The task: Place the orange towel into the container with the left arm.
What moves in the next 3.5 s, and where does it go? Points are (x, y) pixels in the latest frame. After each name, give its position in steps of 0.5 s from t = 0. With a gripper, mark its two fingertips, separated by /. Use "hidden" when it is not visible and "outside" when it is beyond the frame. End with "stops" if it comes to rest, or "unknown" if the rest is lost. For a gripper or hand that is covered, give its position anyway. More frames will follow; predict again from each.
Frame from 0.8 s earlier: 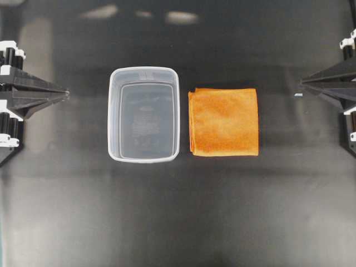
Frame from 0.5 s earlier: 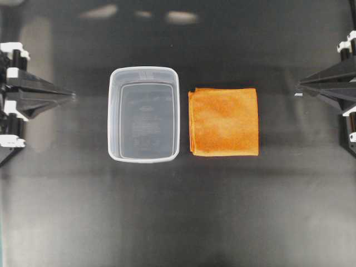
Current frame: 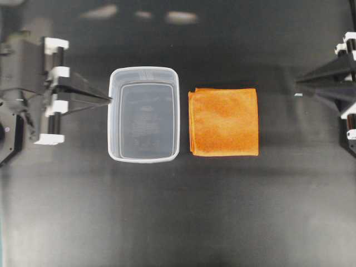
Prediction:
orange towel: (224, 122) (224, 122) (224, 122) (224, 122) (226, 117) (214, 110) (184, 109) (154, 108)
robot's left gripper: (109, 96)/(109, 100) (178, 77)/(176, 115) (232, 92)/(229, 130) (225, 104)/(222, 137) (223, 124)/(222, 129) (214, 102)/(213, 109) (142, 104)/(141, 111) (137, 102)/(136, 109)
robot's right gripper: (300, 92)/(298, 76) (324, 102)/(316, 57) (334, 100)/(325, 54) (334, 100)/(324, 56) (335, 101)/(325, 57) (348, 98)/(337, 53) (347, 98)/(335, 54) (345, 99)/(335, 54)

